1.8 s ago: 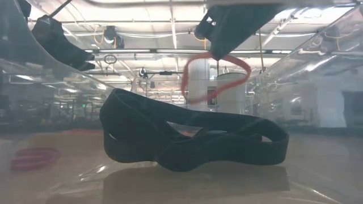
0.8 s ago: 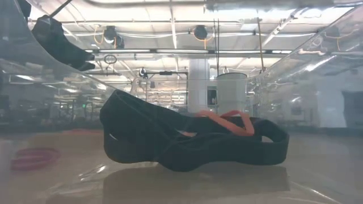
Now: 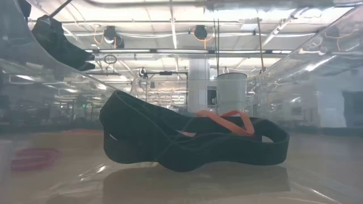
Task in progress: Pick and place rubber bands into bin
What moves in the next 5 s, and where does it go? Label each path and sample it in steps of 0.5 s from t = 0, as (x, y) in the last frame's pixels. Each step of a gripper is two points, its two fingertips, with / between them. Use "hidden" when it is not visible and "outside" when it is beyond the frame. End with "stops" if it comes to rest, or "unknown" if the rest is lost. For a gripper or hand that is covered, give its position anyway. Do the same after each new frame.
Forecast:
robot's right gripper: outside (192, 91)/(189, 94) (196, 120)/(194, 121) (197, 119)/(193, 121) (198, 120)/(193, 122) (191, 109)/(186, 110) (193, 115)/(188, 115) (197, 140)/(190, 137) (198, 142)/(194, 140) (190, 137)/(189, 136) (178, 27)/(178, 27)

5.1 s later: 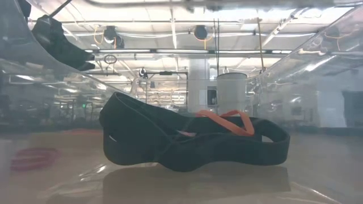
green rubber band: hidden hidden hidden (211, 83) (211, 99) (212, 121) stops
robot's right gripper: (182, 2)/(182, 2) outside outside (212, 71)/(212, 71) (215, 86)/(214, 87) (219, 61)/(210, 69) outside outside (195, 30)/(198, 33) (195, 32)/(200, 38) (197, 71)/(206, 75)

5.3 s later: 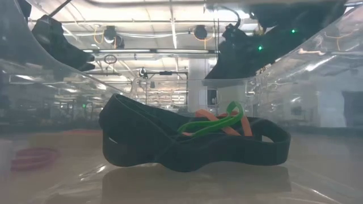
small black rubber band: hidden hidden hidden hidden hidden (207, 68) (213, 17) hidden (209, 8) (204, 44) (205, 70)
robot's right gripper: (203, 83)/(212, 86) (196, 107)/(206, 109) (193, 130)/(204, 130) (197, 135)/(203, 134) (200, 134)/(201, 134) (193, 81)/(193, 81) (213, 1)/(213, 1) outside outside (207, 69)/(207, 69) (212, 94)/(211, 94)

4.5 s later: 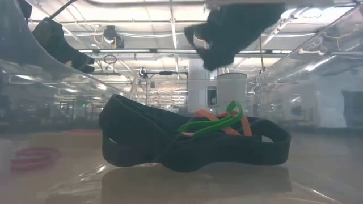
green rubber band: (212, 121) (214, 121) (216, 122) (219, 123) (224, 125) stops
small black rubber band: (204, 44) (205, 70) (207, 96) (208, 113) (209, 125) stops
robot's left gripper: (96, 69)/(96, 62) (96, 69)/(96, 62) (96, 69)/(96, 62) (96, 69)/(96, 62) (96, 69)/(96, 58) (96, 69)/(96, 58) (98, 21)/(92, 7) (112, 20)/(100, 9) (85, 74)/(66, 65) (79, 118)/(63, 115) (70, 147)/(54, 151)
robot's right gripper: (207, 69)/(207, 69) (212, 94)/(211, 94) (214, 91)/(208, 96) outside/(198, 17) outside outside/(249, 0) outside/(258, 6) outside/(255, 10) outside/(255, 9) (260, 4)/(254, 15) (260, 4)/(254, 15)

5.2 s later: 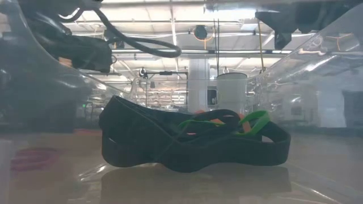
wide tan rubber band: (77, 140) (77, 140) (93, 103) hidden hidden hidden hidden (230, 38) (218, 71) (215, 108) (216, 117)
robot's left gripper: (70, 147)/(57, 151) (72, 147)/(71, 147) (92, 100)/(91, 100) outside outside outside outside (199, 41)/(199, 40) (166, 73)/(166, 72) (194, 65)/(196, 59) (193, 72)/(200, 53)

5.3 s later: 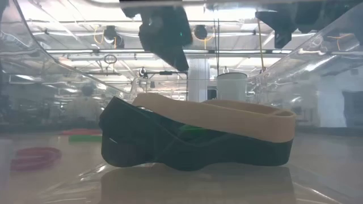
pink rubber band: (35, 159) (35, 159) (35, 159) (35, 159) (35, 159) (35, 159) (35, 159) (33, 160) (34, 129) (36, 106) hidden
robot's left gripper: (186, 70)/(189, 46) outside outside outside (100, 75)/(56, 67) (88, 135)/(31, 143) (61, 170)/(27, 179) (50, 176)/(37, 180) (57, 164)/(56, 164) (112, 21)/(112, 21) outside
robot's right gripper: (261, 5)/(254, 15) (260, 8)/(254, 18) (260, 10)/(254, 19) (260, 11)/(254, 19) (260, 11)/(254, 19) (260, 14)/(254, 22) stops

